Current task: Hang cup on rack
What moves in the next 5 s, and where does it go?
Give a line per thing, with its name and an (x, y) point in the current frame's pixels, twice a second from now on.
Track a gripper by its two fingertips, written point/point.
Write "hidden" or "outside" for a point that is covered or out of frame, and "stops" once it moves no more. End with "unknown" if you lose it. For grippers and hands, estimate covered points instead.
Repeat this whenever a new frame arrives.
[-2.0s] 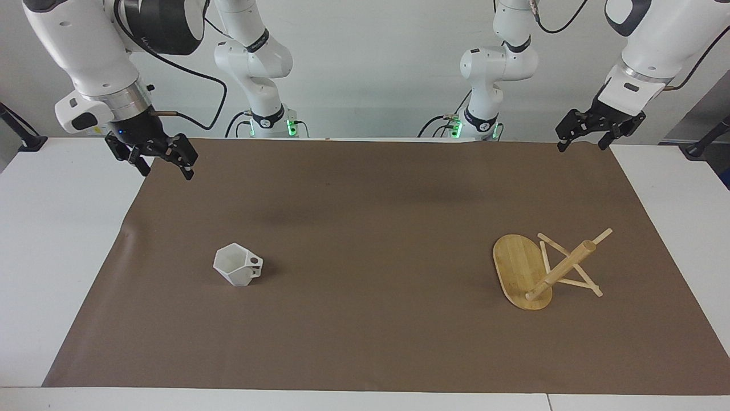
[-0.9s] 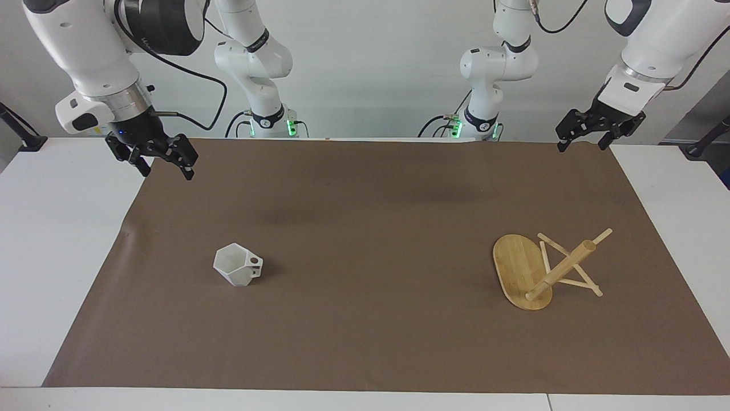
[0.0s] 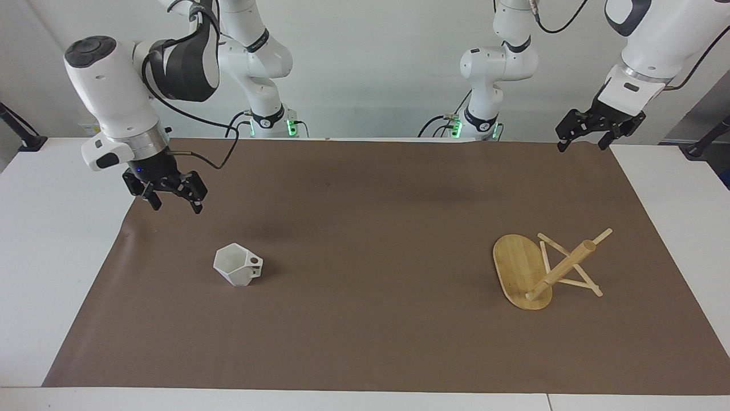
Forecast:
white hexagonal cup: (237, 265) (237, 265) (237, 265) (237, 265) (237, 265) (237, 265) (234, 267) (234, 265) (246, 252) (286, 230) (338, 211)
robot's right gripper: (159, 208)/(198, 211) (173, 242)/(208, 245) (185, 253)/(219, 256) (191, 261)/(224, 263) (196, 265)/(228, 268) (206, 267)/(229, 269) (216, 270)/(218, 270) (216, 267)/(218, 268) (228, 254)/(229, 254) (268, 235)/(270, 235) (320, 217)/(322, 216)

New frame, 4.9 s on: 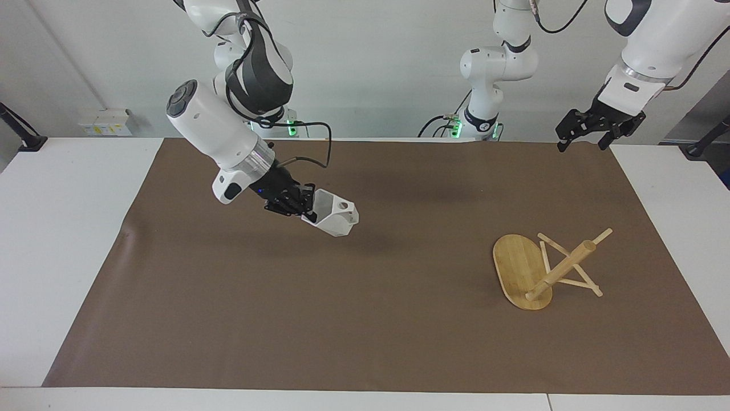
white hexagonal cup: (332, 213) (373, 193) (408, 177) (430, 170) (445, 168) (453, 165) (458, 163) (463, 162) stops
robot's left gripper: (563, 148)/(601, 146) (559, 146)/(598, 144) (531, 151)/(563, 143) (518, 167)/(528, 148) (508, 199)/(498, 167) (487, 202)/(478, 168) (471, 196)/(466, 161) (476, 187)/(471, 153) (478, 186)/(472, 151) (477, 185)/(472, 160) (479, 182)/(474, 158)
robot's right gripper: (313, 220)/(315, 219) (357, 200)/(358, 199) (391, 186)/(392, 185) (413, 180)/(414, 179) (424, 179)/(426, 178) (431, 177)/(433, 176) (436, 175)/(438, 174) (442, 174)/(444, 173) stops

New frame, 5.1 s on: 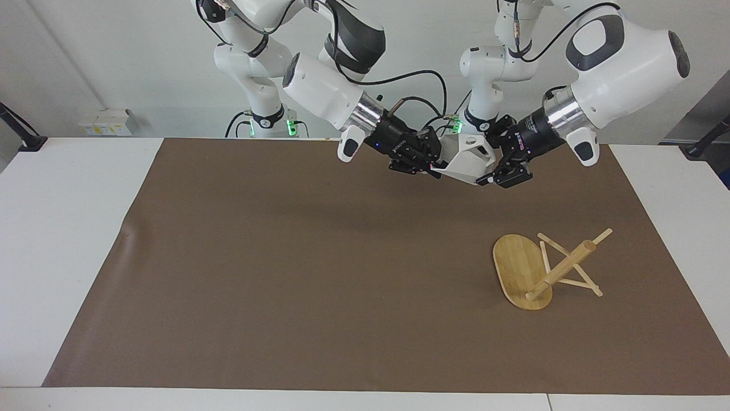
white hexagonal cup: (465, 159) (467, 156) (472, 179) (485, 205) (499, 224) (509, 233) (515, 241) (520, 248) (525, 252) (529, 253) (532, 256)
robot's left gripper: (480, 182)/(474, 157) (481, 179)/(475, 155) (494, 198)/(481, 174) (506, 214)/(488, 192) (517, 225)/(495, 207) (526, 231)/(503, 215) (530, 236)/(505, 223) (532, 243)/(507, 230) (534, 246)/(508, 234) (537, 247)/(511, 237) (537, 248)/(513, 240)
robot's right gripper: (440, 175)/(448, 170) (423, 182)/(450, 165) (415, 190)/(442, 173) (375, 220)/(403, 205) (299, 245)/(332, 228) (213, 239)/(250, 226) (188, 223)/(227, 219) (170, 199)/(210, 198) (159, 179)/(200, 181) (153, 174)/(195, 176) (154, 174)/(195, 176)

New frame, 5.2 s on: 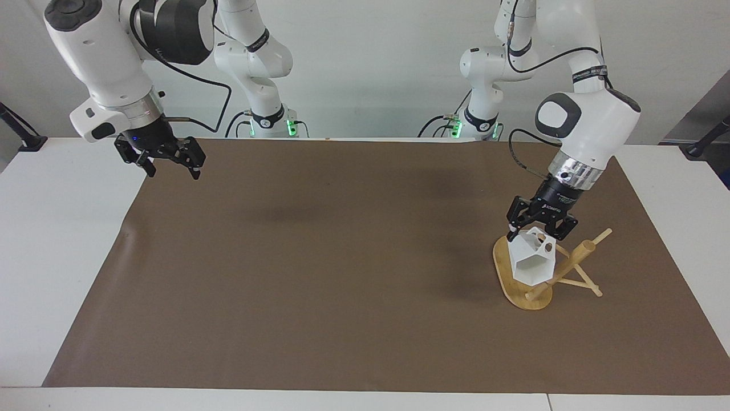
white hexagonal cup: (533, 257) (538, 259) (545, 262) stops
robot's left gripper: (536, 248)/(512, 240) (542, 250)/(518, 243) (547, 252)/(523, 246) (546, 253)/(522, 247) (545, 252)/(517, 244) (545, 245)/(511, 231) (552, 234)/(518, 212) (543, 211)/(525, 182) (533, 191)/(544, 171) (535, 180)/(565, 171) (545, 163)/(583, 160)

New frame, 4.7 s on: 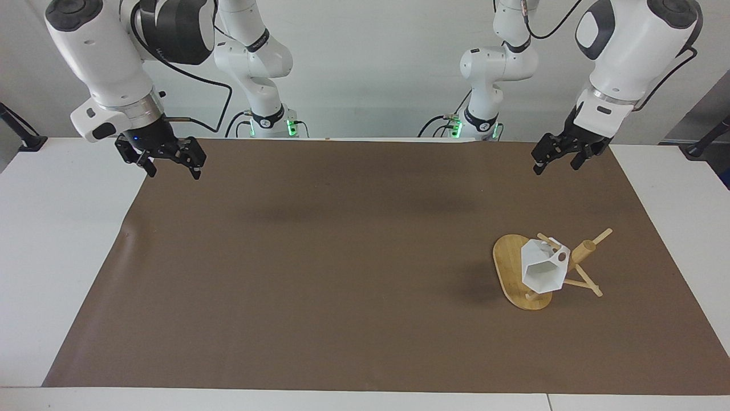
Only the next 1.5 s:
robot's left gripper: (539, 172)/(573, 167) (548, 162)/(586, 159) (549, 160)/(589, 160) (547, 152)/(586, 152)

